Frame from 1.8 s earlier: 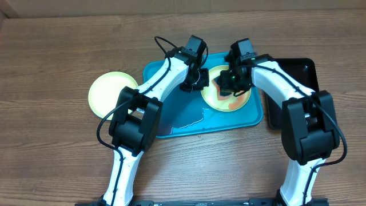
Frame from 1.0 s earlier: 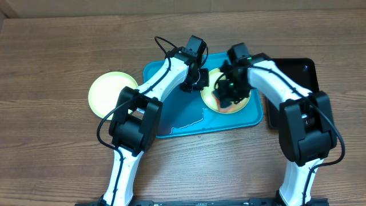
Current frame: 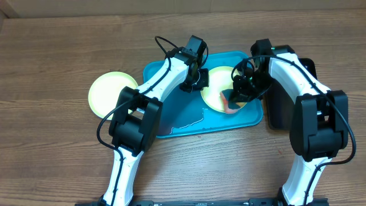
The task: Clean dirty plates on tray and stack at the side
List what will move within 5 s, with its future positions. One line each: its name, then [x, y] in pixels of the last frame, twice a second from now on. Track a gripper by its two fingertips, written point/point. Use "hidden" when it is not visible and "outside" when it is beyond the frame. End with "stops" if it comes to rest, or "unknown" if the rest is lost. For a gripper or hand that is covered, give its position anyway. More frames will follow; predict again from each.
yellow plate with red smears: [225, 89] [214, 84] [203, 63] [193, 53] [188, 58] [183, 56] [181, 50] [185, 55] [170, 73] [139, 76] [119, 84]
green and red sponge: [230, 101] [246, 68] [264, 80] [276, 87] stops
robot's left gripper: [201, 87]/[201, 87] [190, 76]/[190, 76] [177, 53]/[178, 53] [182, 49]/[182, 49] [175, 51]/[175, 51] [169, 55]/[169, 55] [169, 50]/[169, 50] [173, 54]/[173, 54] [148, 62]/[148, 62] [104, 70]/[104, 70] [94, 95]/[94, 95]
robot's right gripper: [229, 101]/[230, 101] [250, 67]/[251, 68] [290, 65]/[292, 66] [291, 66]/[294, 67] [288, 64]/[299, 70] [285, 65]/[301, 73] [282, 62]/[305, 75] stops

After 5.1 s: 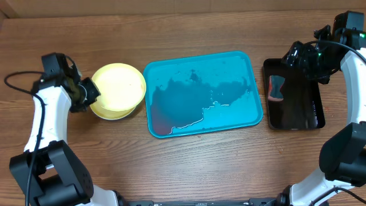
yellow plate with red smears: [118, 87] [104, 90] [115, 94] stops
robot's left gripper: [94, 98]/[94, 98] [84, 105]/[84, 105] [88, 110]/[101, 100] [77, 98]/[95, 85] [62, 84]/[88, 67] stops
robot's right gripper: [281, 62]/[305, 75] [281, 63]/[305, 76] [281, 63]/[305, 75] [279, 63]/[303, 76] [290, 54]/[319, 65] [304, 64]/[339, 74] [300, 45]/[339, 47] [287, 87]/[327, 80] [267, 115]/[299, 108] [262, 118]/[293, 112] [260, 119]/[290, 113]

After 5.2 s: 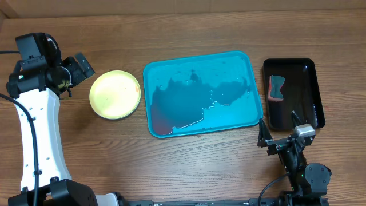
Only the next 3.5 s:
robot's left gripper: [62, 84]/[88, 67] [62, 87]/[88, 70] [54, 76]/[86, 61] [79, 108]/[111, 103] [90, 120]/[122, 119] [96, 121]/[128, 122] stops

